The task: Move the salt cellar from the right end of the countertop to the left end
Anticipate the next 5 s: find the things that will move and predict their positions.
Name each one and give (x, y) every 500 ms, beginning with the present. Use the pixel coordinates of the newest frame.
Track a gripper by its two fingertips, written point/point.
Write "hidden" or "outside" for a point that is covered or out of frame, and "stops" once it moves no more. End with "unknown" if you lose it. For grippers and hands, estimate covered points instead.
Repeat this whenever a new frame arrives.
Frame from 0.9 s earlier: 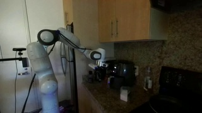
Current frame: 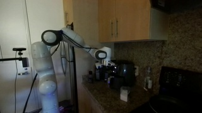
clear salt container with white salt: (125, 94) (125, 94) (125, 94) (125, 94) (125, 94) (125, 94) (122, 92) (115, 86) (109, 83) (102, 81) (97, 78)
gripper: (105, 82)/(103, 79) (117, 84)/(116, 80) (122, 83)/(124, 78) (124, 83)/(127, 79) (123, 90)/(126, 86) (124, 90)/(126, 87) (123, 89)/(124, 85) (115, 82)/(114, 78) (108, 79)/(107, 76) (104, 78)/(101, 75) (99, 76)/(96, 73)

